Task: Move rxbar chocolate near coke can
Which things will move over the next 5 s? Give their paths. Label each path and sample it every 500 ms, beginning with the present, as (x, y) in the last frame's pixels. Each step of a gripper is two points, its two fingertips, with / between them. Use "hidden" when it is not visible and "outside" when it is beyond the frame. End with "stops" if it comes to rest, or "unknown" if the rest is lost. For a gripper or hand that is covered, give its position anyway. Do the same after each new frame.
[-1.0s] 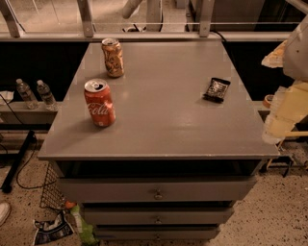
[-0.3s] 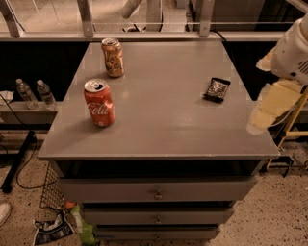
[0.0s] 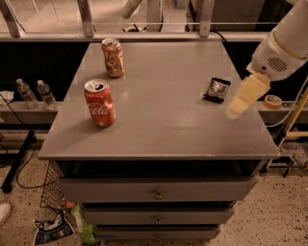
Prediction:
black rxbar chocolate bar: (217, 90) (217, 90) (217, 90) (217, 90) (218, 90) (223, 88) (224, 87) (219, 85) (205, 74) (197, 69) (188, 71)
robot gripper with yellow fingers: (231, 115)/(246, 74) (211, 101)/(234, 80) (200, 95)/(230, 85) (199, 95)/(230, 90) (204, 96)/(231, 92) (216, 92)/(230, 88) (219, 91)/(229, 87) (215, 87)/(223, 83) (203, 77)/(207, 73) (195, 72)/(200, 68) (188, 75)/(192, 70)

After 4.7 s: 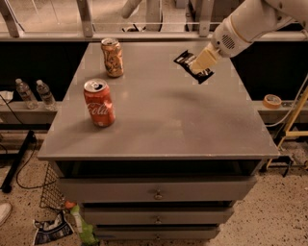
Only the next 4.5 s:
black rxbar chocolate bar: (194, 67) (185, 73) (169, 91) (152, 109) (142, 116) (136, 119) stops
robot gripper with yellow fingers: (193, 70)/(197, 66) (185, 77)/(189, 72) (170, 94)/(173, 89) (154, 113)/(156, 107) (144, 120)/(147, 113) (138, 123)/(141, 116) (138, 123)/(140, 116) (137, 123)/(140, 112) (139, 132)/(142, 106) (141, 136)/(144, 101)

